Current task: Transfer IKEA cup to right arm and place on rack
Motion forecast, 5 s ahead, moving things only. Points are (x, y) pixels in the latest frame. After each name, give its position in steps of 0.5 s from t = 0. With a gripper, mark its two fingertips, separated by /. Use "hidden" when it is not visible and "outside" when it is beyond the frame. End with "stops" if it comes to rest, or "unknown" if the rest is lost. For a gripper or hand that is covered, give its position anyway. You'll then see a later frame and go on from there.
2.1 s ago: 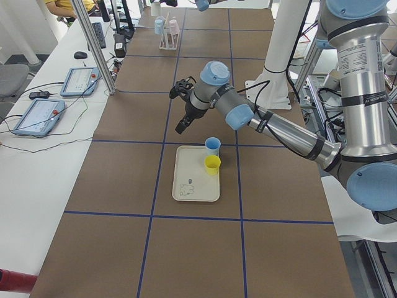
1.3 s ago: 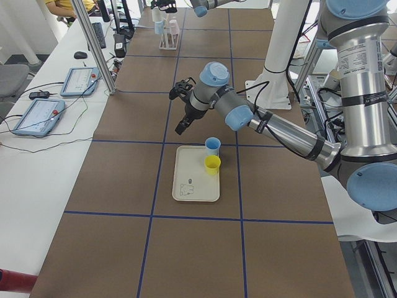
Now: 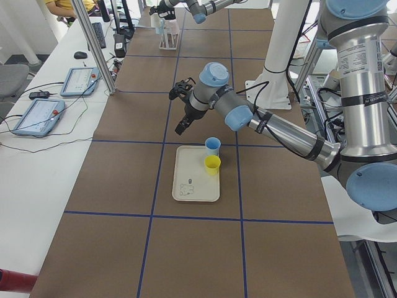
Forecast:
white cup: (155, 21) (156, 22) (157, 24) (157, 27) (158, 29) stops
robot's left gripper: (179, 133)/(191, 120) (179, 134)/(191, 121) (179, 135)/(191, 122) (179, 135)/(191, 122) (179, 136)/(190, 122) (177, 138)/(189, 125) (180, 146)/(191, 132) (187, 159)/(196, 144) (200, 169)/(206, 153) (209, 178)/(214, 164) (208, 174)/(212, 162)
robot's right gripper: (157, 14)/(151, 14) (157, 15)/(151, 15) (158, 17)/(152, 18) (160, 19)/(153, 19) (160, 18)/(151, 17) (163, 22)/(153, 15) (174, 27)/(163, 18) (184, 37)/(175, 30) stops

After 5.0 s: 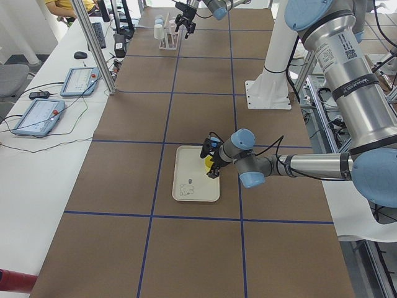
yellow cup: (212, 165) (212, 164) (211, 163) (210, 160) (207, 140) (203, 108) (199, 72) hidden hidden hidden (200, 60)
robot's left gripper: (208, 175)/(212, 162) (208, 173)/(209, 167) (209, 170)/(209, 168) (208, 164)/(208, 163) (205, 138)/(205, 138) (203, 105)/(203, 105) (199, 78)/(199, 78) (203, 68)/(203, 68) (207, 68)/(207, 68) (207, 68)/(207, 68) (204, 71)/(204, 70)
robot's right gripper: (186, 38)/(177, 33) (186, 39)/(177, 33) (186, 39)/(177, 33) (187, 41)/(177, 36) (192, 52)/(180, 47) (200, 63)/(188, 58) (207, 69)/(193, 65) (212, 70)/(197, 66) stops

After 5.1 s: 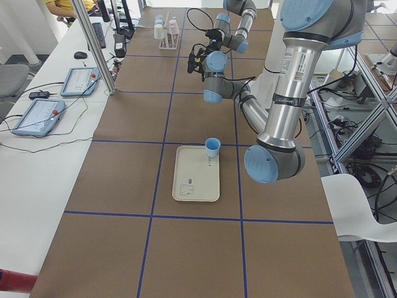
yellow cup: (200, 60) hidden hidden hidden (187, 56) (184, 45) (179, 30) (175, 15) (174, 11) (174, 15) (174, 18)
robot's left gripper: (203, 71)/(203, 71) (203, 72)/(203, 71) (202, 74)/(203, 68) (196, 81)/(199, 65) (189, 97)/(195, 82) (179, 124)/(189, 111) (176, 137)/(188, 124) (177, 135)/(188, 122) (177, 133)/(187, 119) stops
robot's right gripper: (215, 70)/(200, 66) (214, 70)/(201, 67) (212, 70)/(201, 67) (209, 69)/(199, 67) (198, 63)/(188, 59) (188, 42)/(179, 36) (180, 18)/(171, 13) (178, 5)/(170, 4) (177, 8)/(169, 8) (175, 13)/(167, 14) (177, 12)/(170, 14)

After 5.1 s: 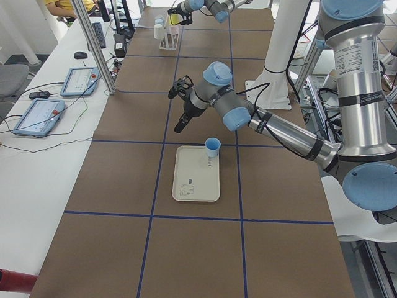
yellow cup: (174, 19) (175, 19) (175, 22) (174, 24) (174, 27) (173, 28) stops
robot's left gripper: (176, 131)/(186, 117) (176, 131)/(186, 117) (176, 131)/(186, 117) (176, 131)/(186, 117) (176, 131)/(186, 117) (176, 133)/(186, 119) (178, 136)/(188, 121) (185, 137)/(191, 122) (196, 143)/(200, 128) (206, 153)/(210, 138) (213, 153)/(215, 142)
robot's right gripper: (177, 12)/(170, 14) (177, 13)/(170, 14) (177, 15)/(170, 16) (176, 18)/(169, 19) (178, 18)/(169, 20) (178, 18)/(168, 19) (179, 26)/(169, 24) (184, 37)/(173, 30) (191, 43)/(180, 35) (196, 45)/(185, 38) (196, 45)/(185, 39)

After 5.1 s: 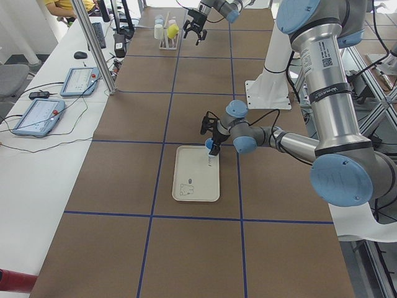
blue cup: (212, 147) (208, 143) (204, 140) (202, 104) hidden hidden hidden hidden hidden hidden hidden
robot's left gripper: (213, 152)/(215, 143) (212, 149)/(212, 148) (202, 138)/(202, 138) (202, 104)/(202, 103) (205, 73)/(205, 72) (213, 62)/(213, 61) (214, 61)/(214, 60) (212, 62)/(212, 61) (213, 63)/(213, 63) (213, 63)/(213, 62) (212, 65)/(213, 59)
robot's right gripper: (196, 45)/(185, 39) (197, 46)/(186, 39) (200, 50)/(188, 44) (207, 58)/(194, 54) (216, 62)/(202, 59) (219, 62)/(205, 59) (221, 62)/(206, 59) (222, 61)/(207, 59) (222, 61)/(207, 58) (219, 62)/(209, 60) (218, 62)/(208, 61)

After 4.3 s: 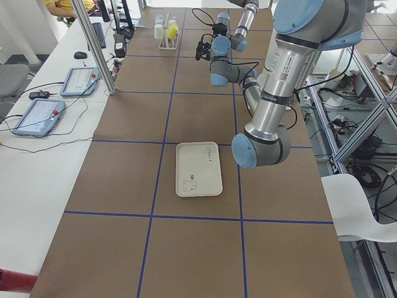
blue cup: hidden hidden hidden hidden (184, 48) (182, 20) (181, 1) hidden hidden (176, 11) (176, 12)
robot's left gripper: (213, 63)/(213, 63) (213, 64)/(214, 61) (208, 69)/(210, 57) (201, 83)/(205, 68) (195, 106)/(202, 92) (187, 122)/(197, 110) stops
robot's right gripper: (222, 61)/(207, 59) (219, 62)/(208, 60) (215, 63)/(205, 61) (196, 58)/(187, 55) (187, 37)/(179, 32) (186, 9)/(178, 5) outside outside outside/(173, 0) (179, 2)/(173, 3) (177, 4)/(170, 5)

